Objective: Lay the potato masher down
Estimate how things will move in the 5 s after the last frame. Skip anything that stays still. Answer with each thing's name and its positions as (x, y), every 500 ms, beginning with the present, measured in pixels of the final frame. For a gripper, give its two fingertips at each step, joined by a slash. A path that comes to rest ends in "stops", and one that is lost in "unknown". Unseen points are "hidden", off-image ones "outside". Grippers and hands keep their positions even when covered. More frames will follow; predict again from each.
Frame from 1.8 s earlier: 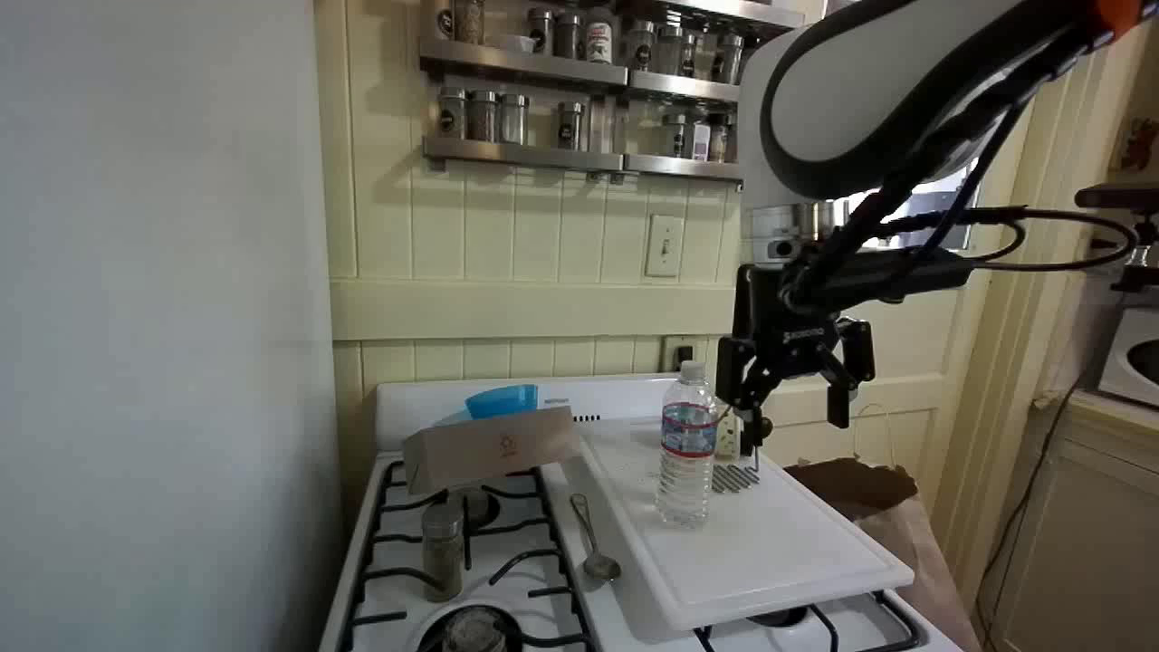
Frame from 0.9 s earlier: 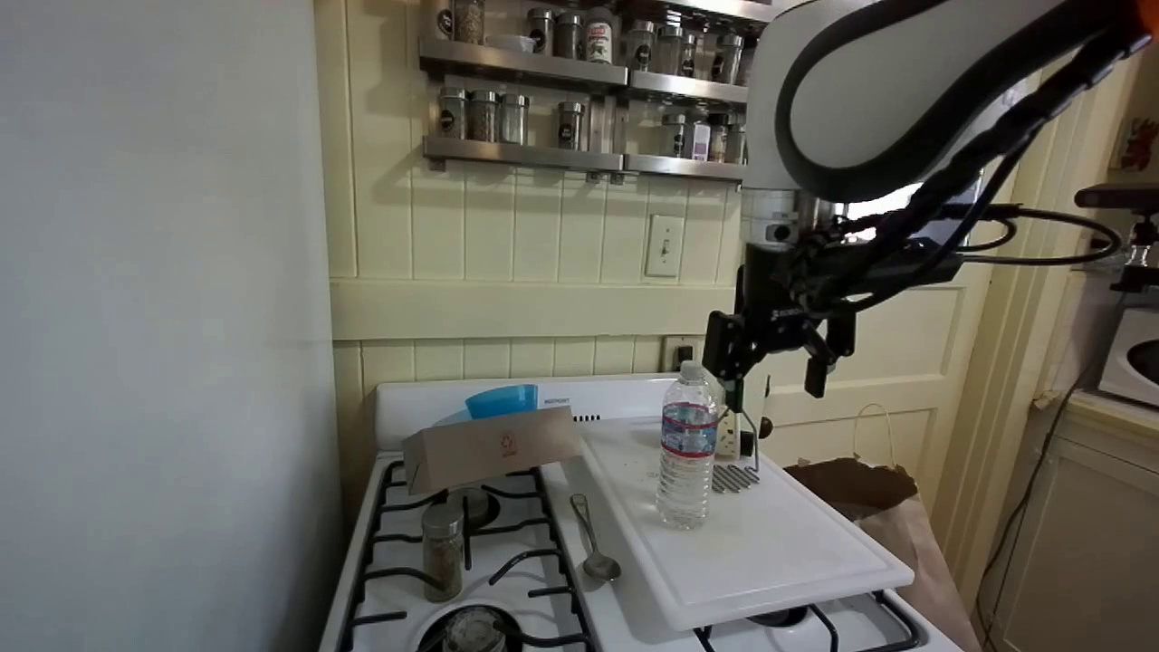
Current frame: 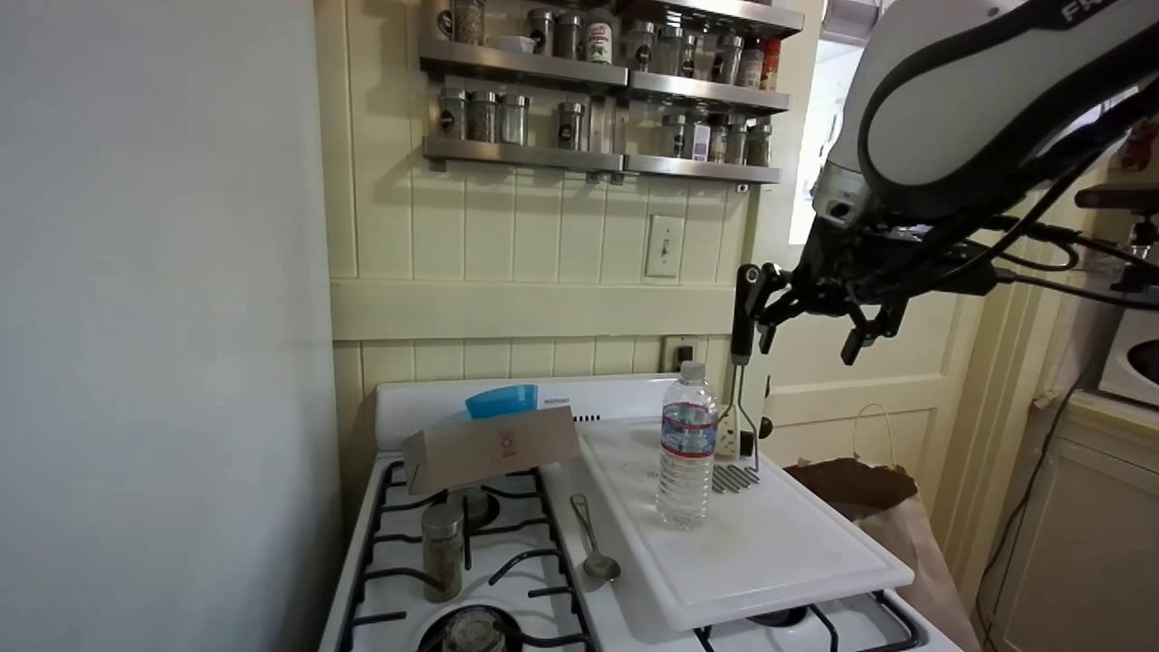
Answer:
gripper: (842, 360)/(766, 352) (817, 344)/(745, 344) (807, 358)/(735, 360) (775, 360)/(707, 361) (778, 372)/(712, 374) (787, 372)/(721, 375) (785, 362)/(720, 370) (776, 388)/(712, 397) (772, 412)/(708, 419) (767, 415)/(706, 420) (760, 431)/(705, 432)

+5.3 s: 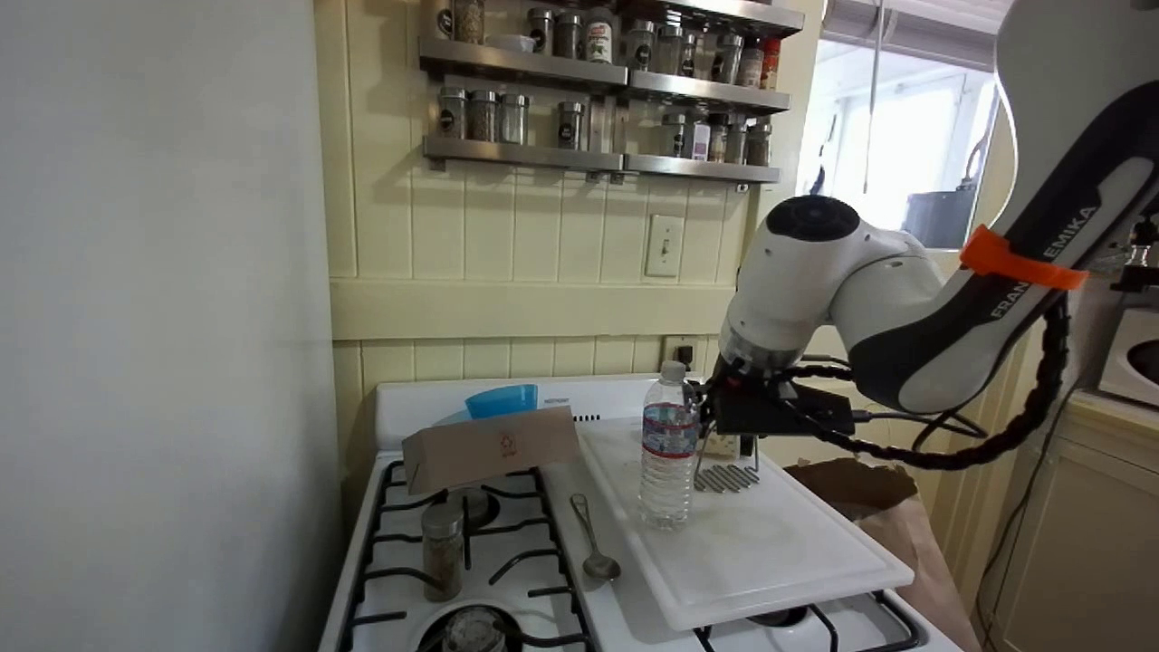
potato masher with black handle: (733, 380) (722, 378) (711, 375) (700, 364) (714, 358) (724, 360) (735, 368) (769, 424) (755, 421) (738, 413) (708, 390)
gripper: (741, 435)/(701, 435) (714, 440)/(698, 439) (701, 442)/(697, 442) (693, 417)/(690, 417) (709, 398)/(706, 398) (728, 391)/(725, 391) (741, 390)/(737, 390) (783, 426)/(779, 428) (776, 421)/(773, 423) (749, 413)/(746, 415) (727, 381)/(725, 384)

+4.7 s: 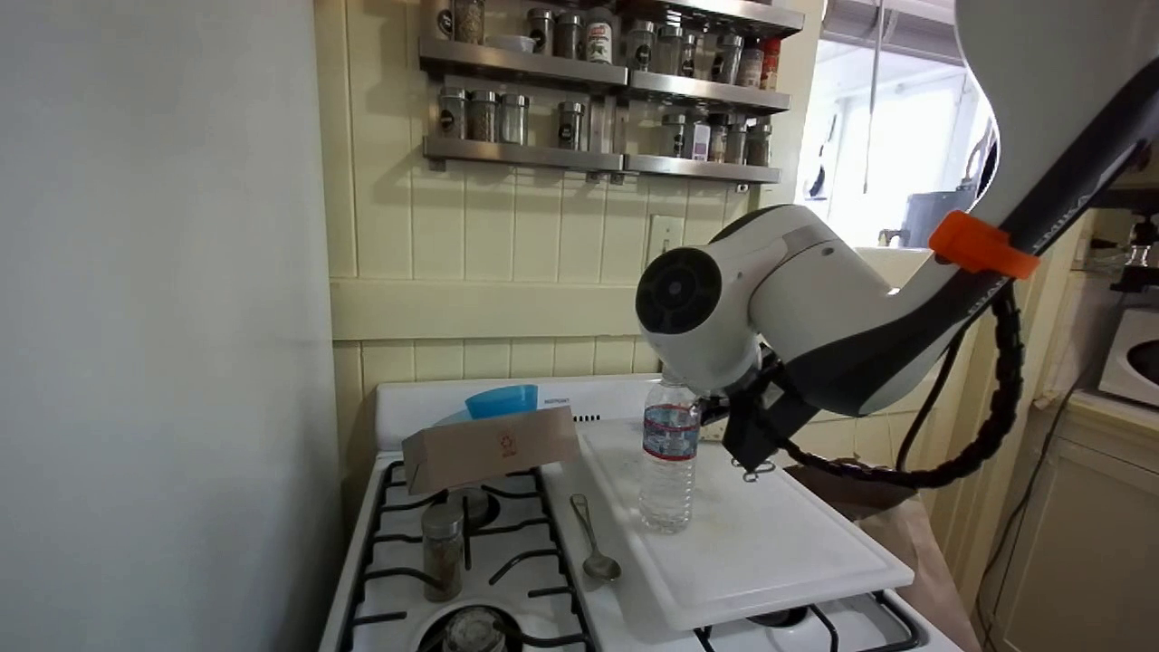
potato masher with black handle: (723, 402) (698, 380) (703, 380) (736, 382) (728, 403) (720, 434) (719, 471) (719, 495) (719, 496) (717, 498) (709, 498)
gripper: (740, 398)/(738, 401) (721, 371)/(718, 373) (732, 367)/(730, 370) (767, 368)/(764, 371) (725, 371)/(722, 374) (728, 409)/(726, 412) (741, 456)/(739, 459) (758, 490)/(752, 502) (757, 475)/(730, 508) (745, 493)/(696, 514) (742, 487)/(685, 499)

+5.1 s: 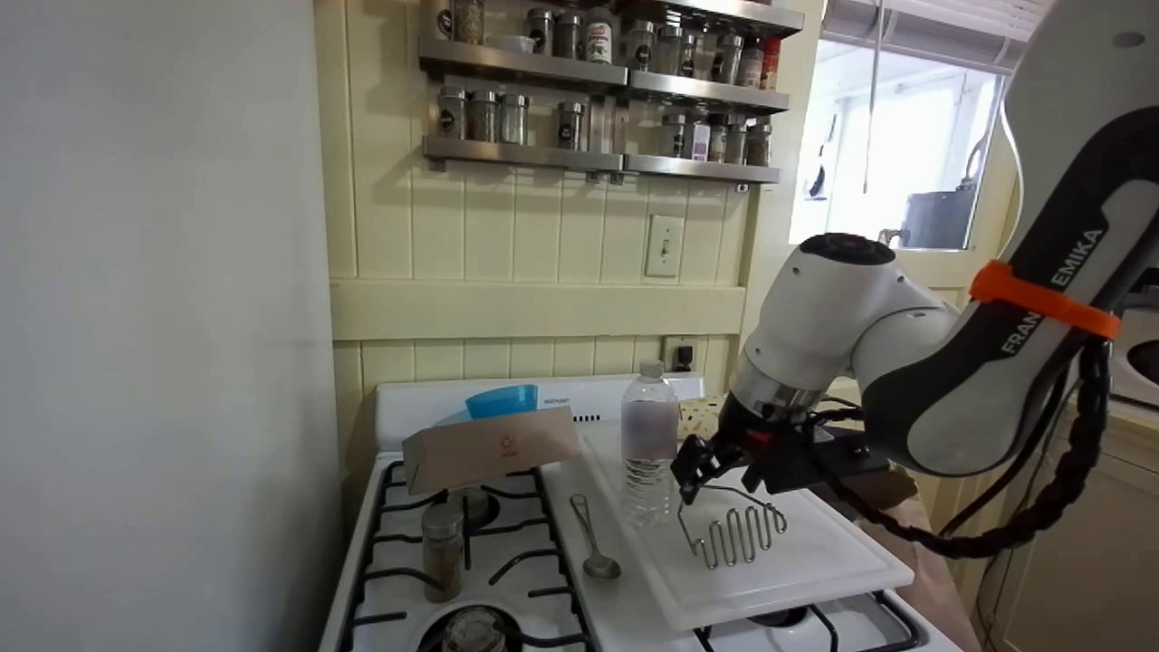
potato masher with black handle: (708, 498) (705, 498) (703, 498) (709, 497) (715, 496) (717, 496) (721, 496) (739, 498) stops
gripper: (742, 487)/(685, 499) (719, 511)/(663, 518) (719, 509)/(663, 515) (731, 506)/(676, 513) (744, 488)/(690, 487) (755, 455)/(702, 447) (825, 533)/(768, 527) (830, 480)/(777, 463) (869, 447)/(816, 441) (896, 442)/(845, 448) (881, 439)/(829, 436)

